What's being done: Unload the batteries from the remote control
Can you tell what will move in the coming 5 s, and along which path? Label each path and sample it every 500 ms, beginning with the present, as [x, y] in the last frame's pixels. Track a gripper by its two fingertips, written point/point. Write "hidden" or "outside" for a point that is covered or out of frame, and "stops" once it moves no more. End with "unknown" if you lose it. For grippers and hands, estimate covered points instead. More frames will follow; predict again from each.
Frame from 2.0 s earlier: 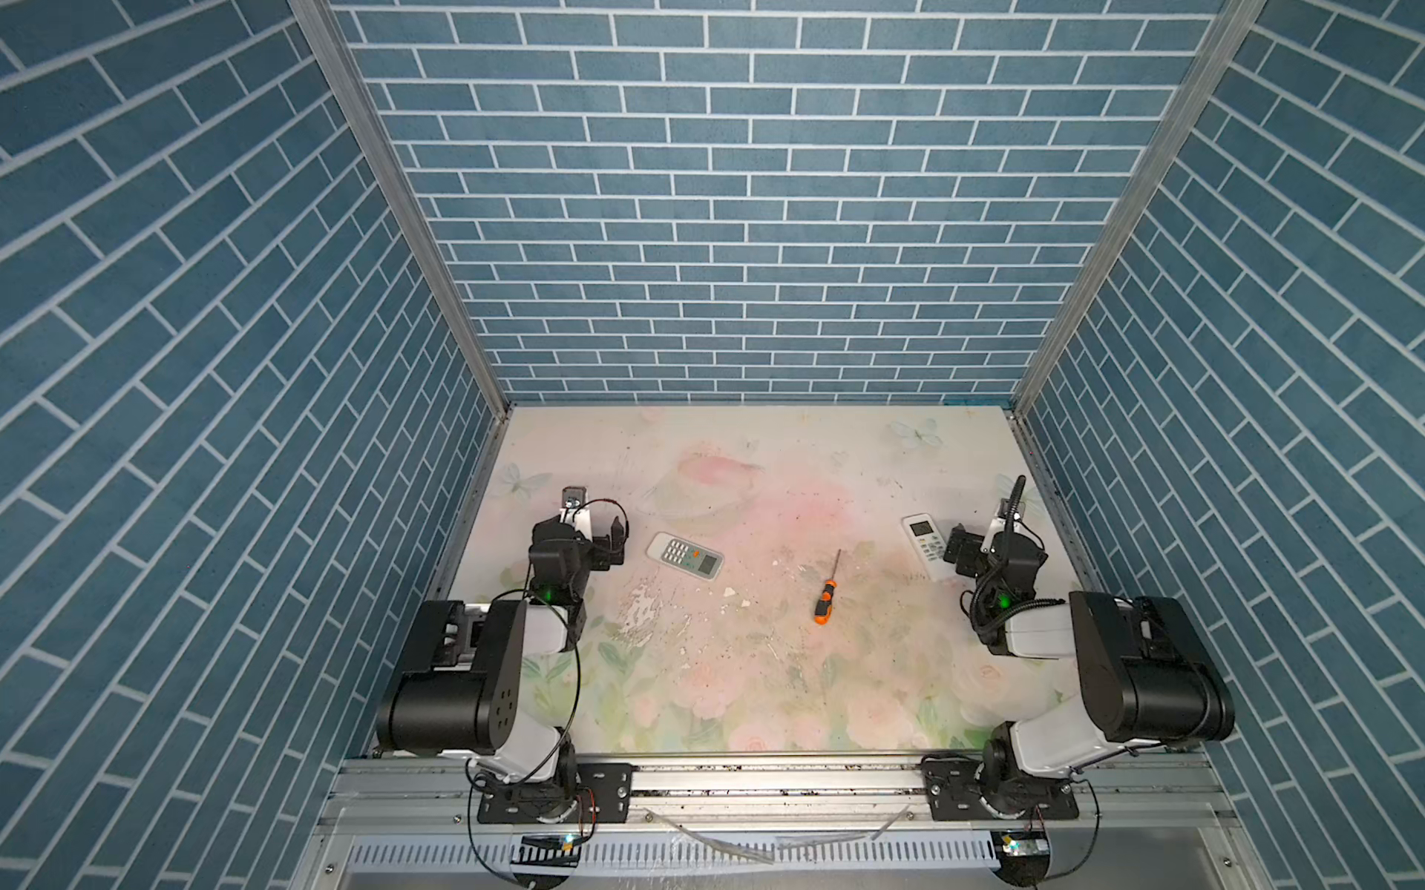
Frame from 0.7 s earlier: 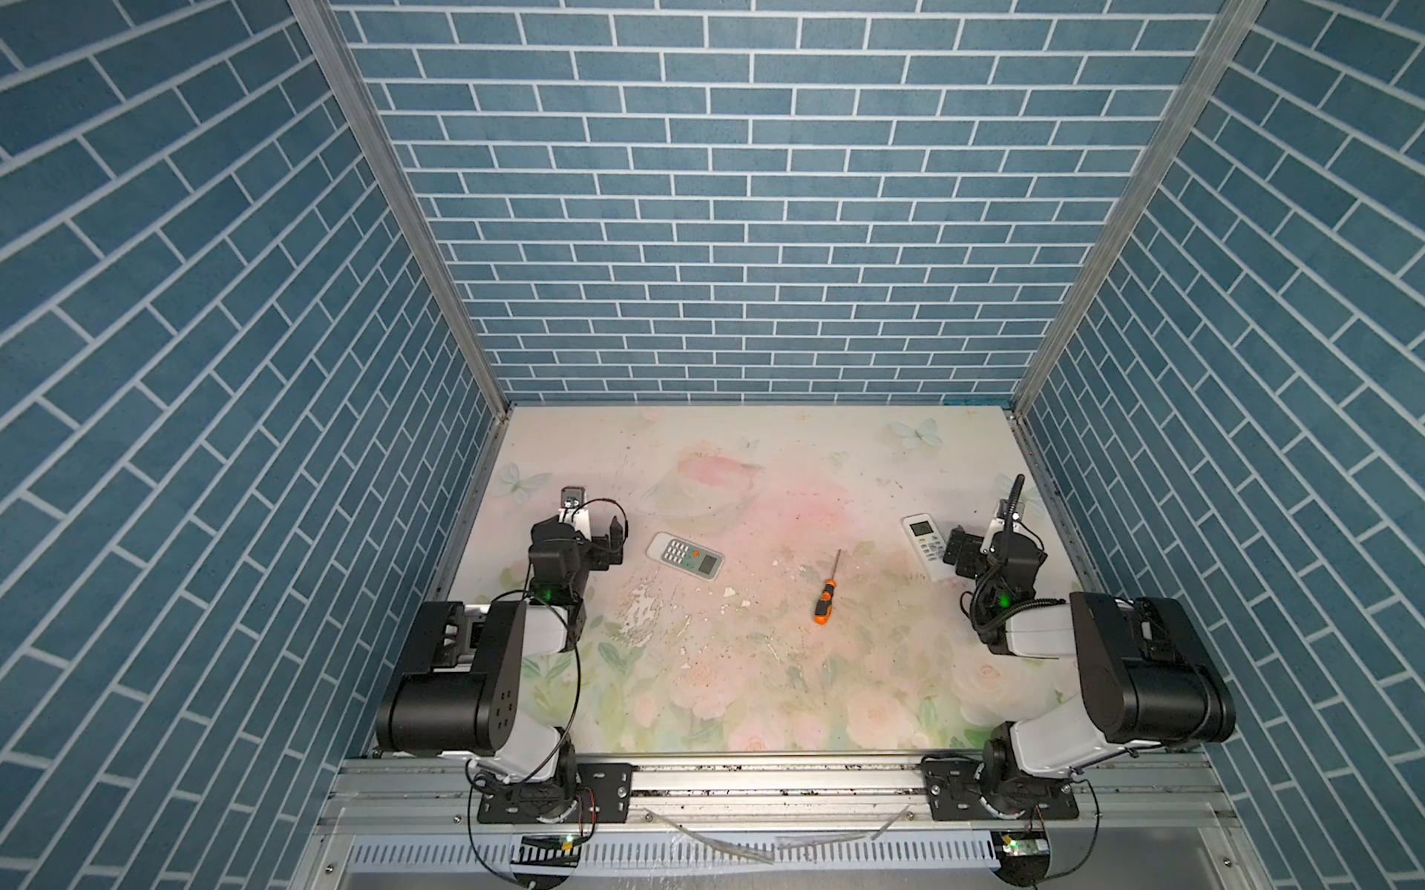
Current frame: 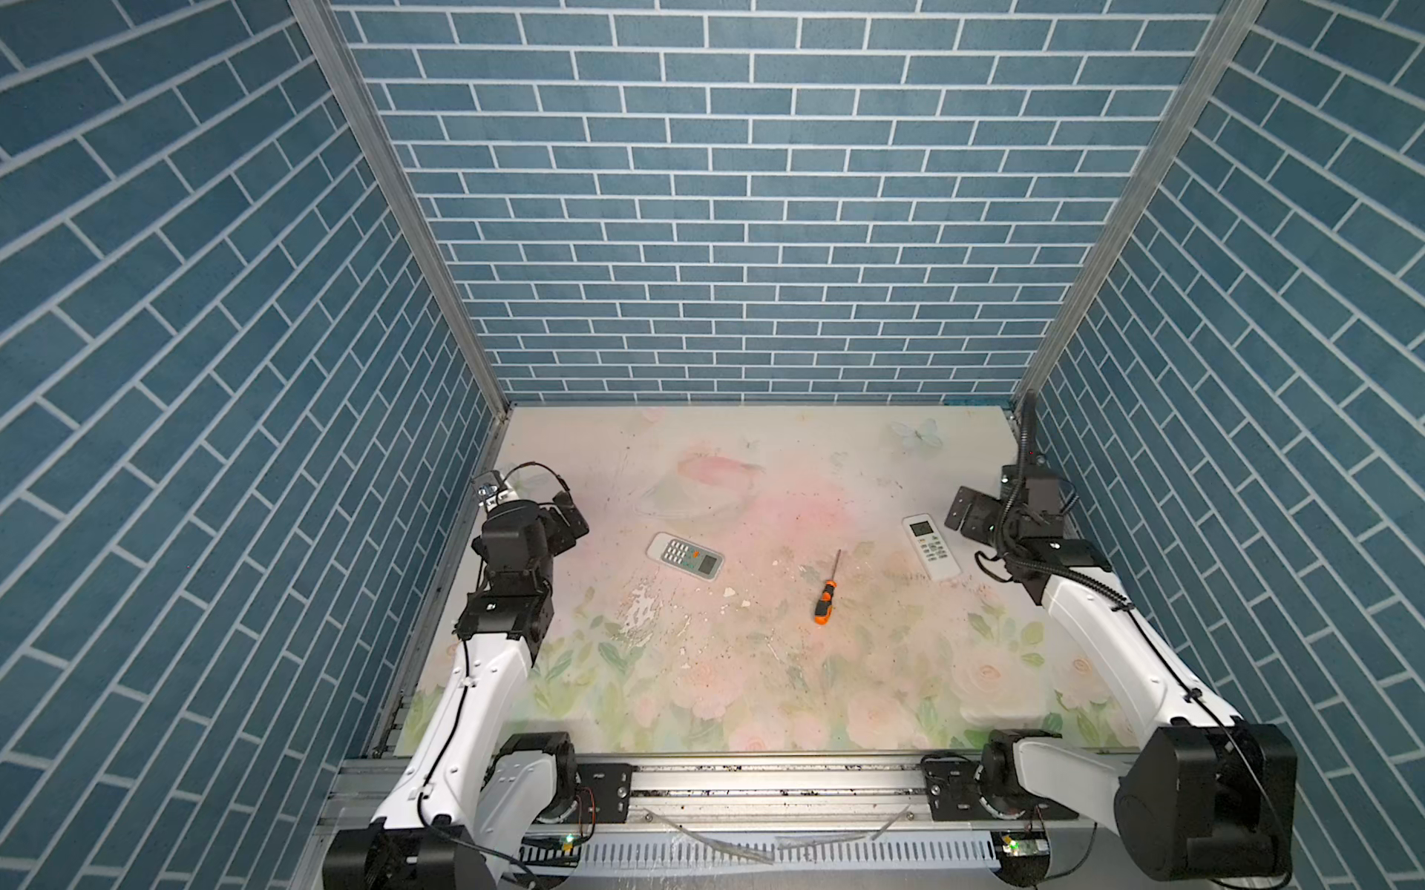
white remote control: [931, 547] [931, 547] [931, 547] [931, 547] [915, 544] [867, 536] [823, 536] [804, 533] [797, 527] [788, 509] [776, 487]
robot's left gripper: [506, 522]/[562, 494] [542, 547]/[594, 521] [555, 547]/[607, 524] [569, 545]/[623, 525] [615, 531]/[668, 518] [710, 519]/[746, 509] [766, 505]/[792, 497] [779, 503]/[798, 496] [784, 505]/[796, 500] [789, 498]/[795, 495] [772, 477]/[777, 473]
robot's right gripper: [962, 498]/[1020, 519] [927, 530]/[977, 534] [911, 556]/[957, 555] [906, 563]/[946, 562] [910, 568]/[938, 567] [864, 559]/[892, 554] [808, 556]/[834, 550] [789, 551]/[814, 545] [783, 550]/[809, 544] [781, 545]/[807, 539] [767, 518]/[802, 511]

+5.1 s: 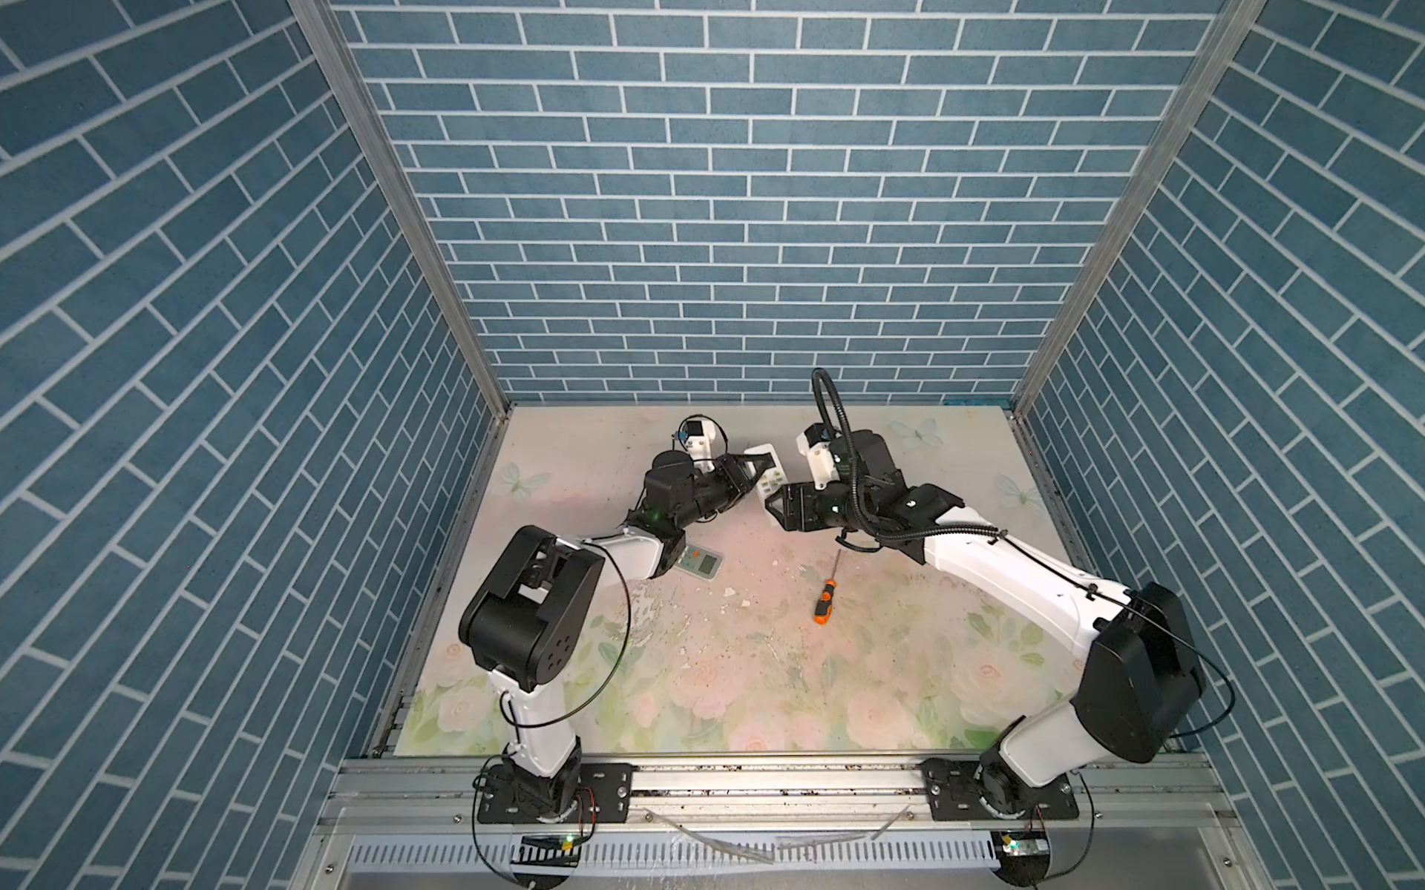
white remote control: [773, 481] [769, 474] [765, 469] [763, 468] [761, 468] [762, 478] [768, 496] [763, 516] [747, 521] [731, 521] [720, 522]
robot's left gripper: [766, 462]/[769, 459] [760, 453]/[762, 449] [760, 446]/[761, 442] [756, 445]/[757, 441] [756, 445]/[757, 439] [747, 459]/[752, 446] [713, 473]/[729, 453] [707, 515]/[735, 487] [710, 530]/[737, 497] [715, 528]/[735, 502] [722, 519]/[731, 505]
robot's right gripper: [766, 504]/[799, 500] [778, 479]/[797, 483] [766, 475]/[779, 479] [761, 476]/[766, 479] [761, 475]/[764, 477] [763, 488]/[767, 490] [775, 506]/[782, 505] [772, 527]/[778, 521] [760, 533]/[765, 526] [740, 529]/[745, 521] [736, 530]/[741, 521]

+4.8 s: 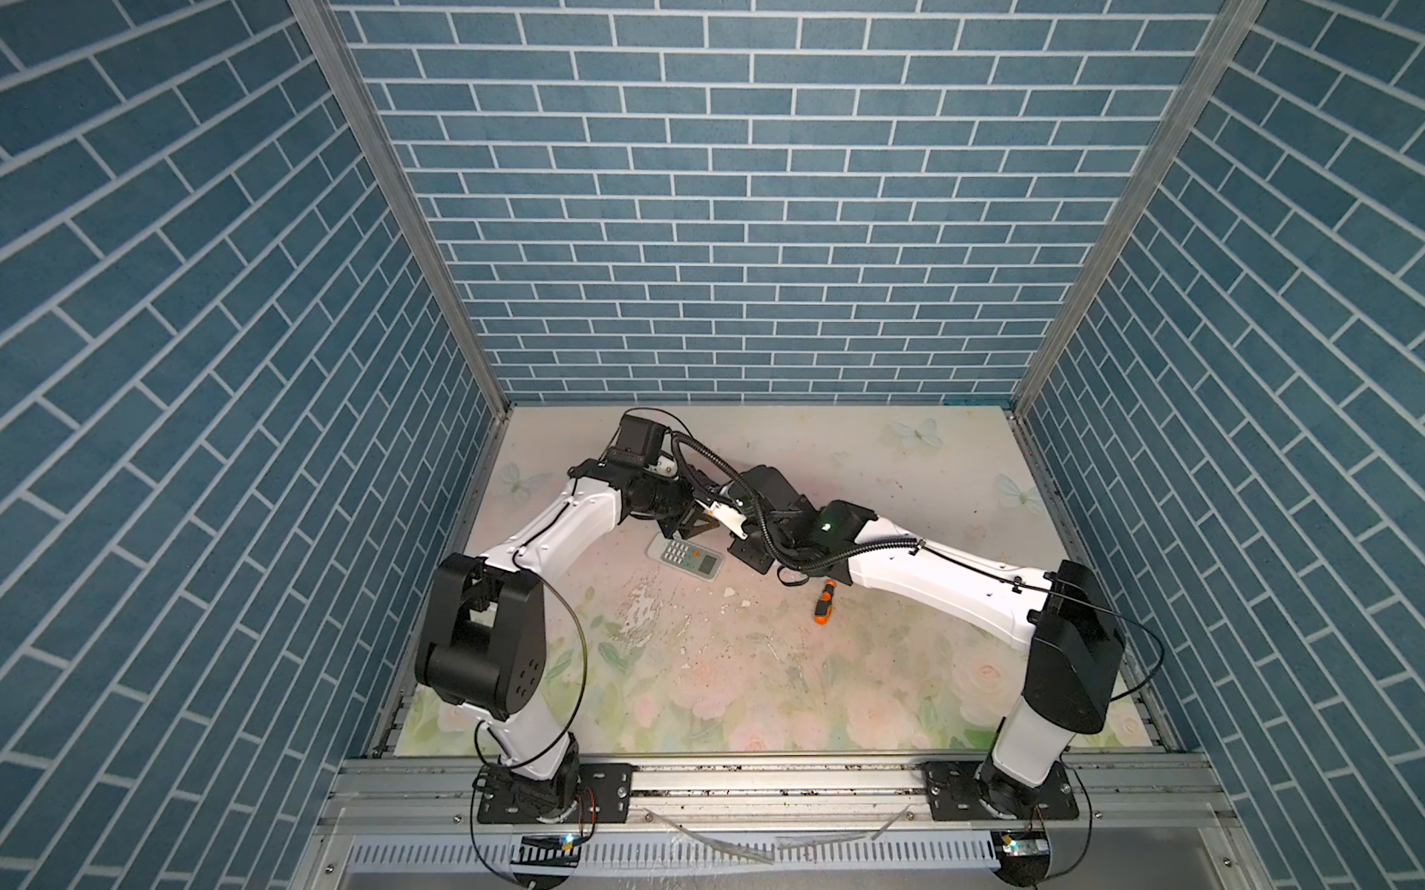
white remote control: [724, 521] [714, 523] [712, 520] [712, 511] [718, 495] [722, 480] [723, 472] [723, 465] stops
robot's left gripper: [719, 521]/[733, 501] [722, 519]/[727, 510] [724, 515]/[728, 506] [726, 503]/[730, 495] [725, 483]/[729, 476] [722, 462]/[725, 456] [712, 449]/[713, 444] stops
robot's right gripper: [736, 529]/[741, 520] [735, 532]/[739, 523] [736, 528]/[740, 520] [732, 529]/[743, 510] [743, 530]/[762, 504] [770, 502]/[796, 490] [772, 466]/[794, 471] [770, 469]/[790, 477] [757, 468]/[776, 477] [752, 467]/[771, 475] [752, 457]/[771, 465]

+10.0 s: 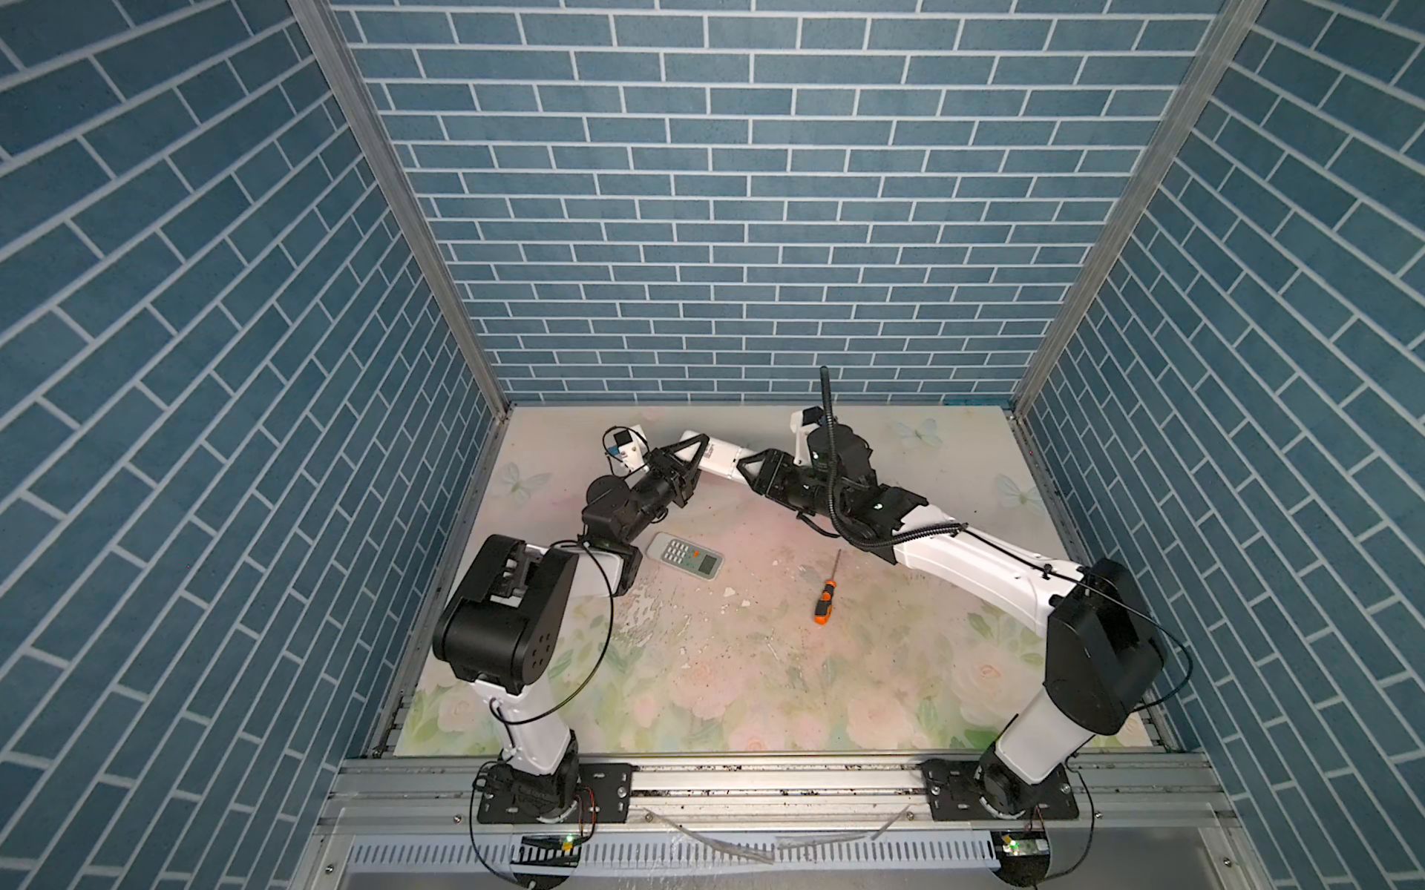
white remote control: [717, 456] [719, 458] [718, 459] [717, 461] [716, 463] [715, 465] [715, 467] [716, 470] [719, 478] [733, 501] [744, 523]
white battery cover: [741, 467] [744, 469] [744, 471] [744, 472] [742, 472] [740, 472] [737, 470] [735, 467] [741, 461] [848, 463] [886, 521]
robot's left gripper: [707, 442]/[706, 437] [705, 442]/[704, 437] [706, 444]/[705, 439] [705, 444]/[705, 439] [704, 445]/[704, 440] [704, 448]/[704, 443] [706, 451]/[706, 447] [705, 454]/[705, 449] [706, 463]/[707, 459] [723, 482]/[726, 478] [735, 504]/[739, 500]
robot's right gripper: [739, 463]/[758, 472] [747, 463]/[761, 472] [746, 460]/[758, 468] [747, 460]/[755, 466] [745, 463]/[750, 467] [742, 461]/[744, 462] [733, 461]/[734, 461] [727, 454]/[727, 454] [741, 444]/[742, 444] [844, 450]/[845, 450] [886, 514]/[887, 515]

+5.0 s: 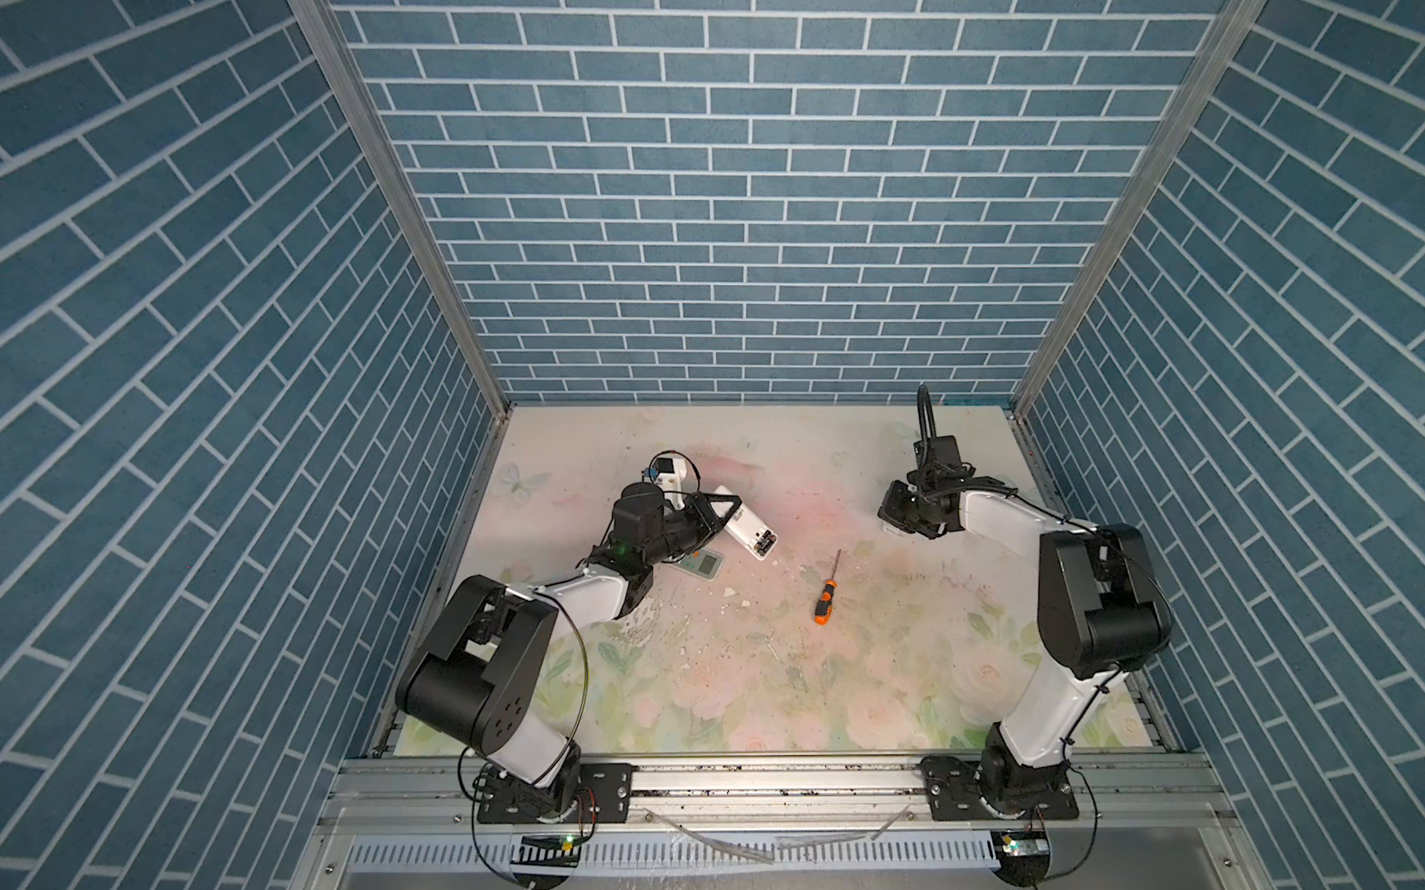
white remote control: [744, 523] [741, 523] [740, 531] [727, 552] [729, 582] [735, 595] [736, 599] [733, 609] [733, 615] [735, 622] [737, 628]
robot's left gripper: [735, 504]/[739, 500] [735, 504]/[739, 500] [733, 511]/[737, 507] [722, 525]/[727, 521] [725, 564]/[730, 561] [727, 577]/[733, 574] [727, 583]/[733, 580] [715, 601]/[727, 595] [698, 610]/[717, 602] [692, 630]/[713, 623] [694, 625]/[718, 618]
robot's right gripper: [886, 514]/[887, 515] [900, 518]/[901, 518] [901, 517]/[911, 521] [871, 487]/[896, 492] [838, 515]/[863, 517] [829, 525]/[853, 527] [827, 522]/[850, 525] [822, 529]/[846, 531] [815, 530]/[838, 532] [809, 530]/[833, 532] [817, 550]/[826, 550]

